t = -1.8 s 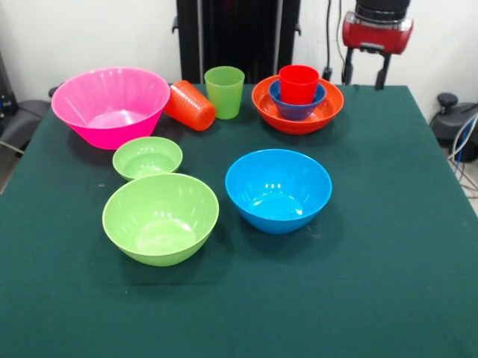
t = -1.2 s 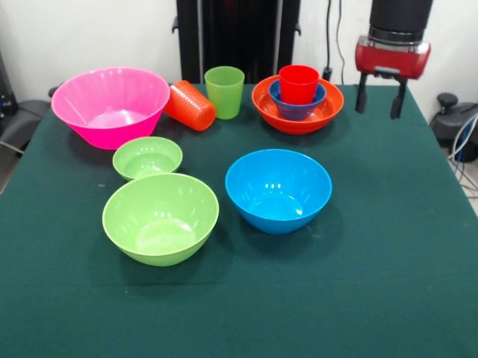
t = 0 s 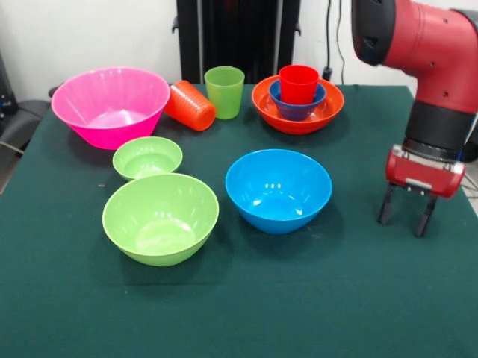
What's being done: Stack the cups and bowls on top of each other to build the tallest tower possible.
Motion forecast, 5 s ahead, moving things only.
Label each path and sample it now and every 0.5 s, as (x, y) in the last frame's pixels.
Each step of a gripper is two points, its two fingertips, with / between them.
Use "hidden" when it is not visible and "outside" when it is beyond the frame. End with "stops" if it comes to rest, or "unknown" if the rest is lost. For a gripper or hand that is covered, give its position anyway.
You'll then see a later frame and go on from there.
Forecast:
gripper: (415, 233)/(388, 224) (417, 236)/(391, 225) (426, 219)/(398, 206) (423, 171)/(389, 157) (400, 141)/(364, 126) (369, 144)/(338, 128) (351, 163)/(322, 147) (339, 175)/(312, 159) (340, 189)/(314, 175) (334, 213)/(308, 200) (320, 222)/(296, 210)

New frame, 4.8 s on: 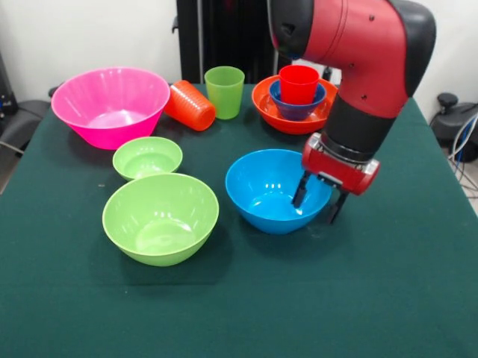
large light blue bowl: (279, 191) (276, 189) (273, 191) (273, 194) (293, 174) (312, 136) (327, 111) (356, 95) (389, 70) (400, 50) (398, 39)
gripper: (324, 221)/(299, 209) (318, 220)/(302, 212) (309, 217)/(307, 216) (312, 219)/(310, 218) (328, 202)/(328, 202) (348, 152)/(348, 152) (368, 123)/(368, 123) (389, 113)/(389, 113) (417, 89)/(417, 89) (425, 67)/(425, 67) (414, 55)/(414, 55)

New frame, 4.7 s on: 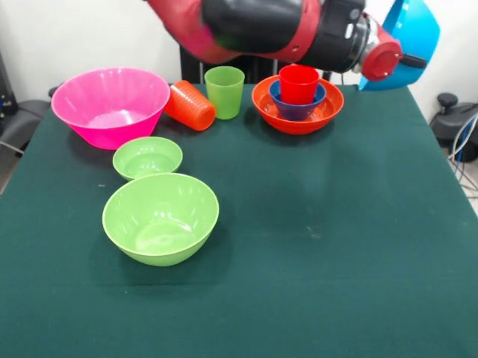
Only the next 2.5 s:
large light blue bowl: (402, 45) (402, 37) (426, 38) (460, 29) (477, 8) (477, 4)
gripper: (423, 65)/(423, 65) (413, 48)/(413, 48) (440, 49)/(440, 49) outside outside outside

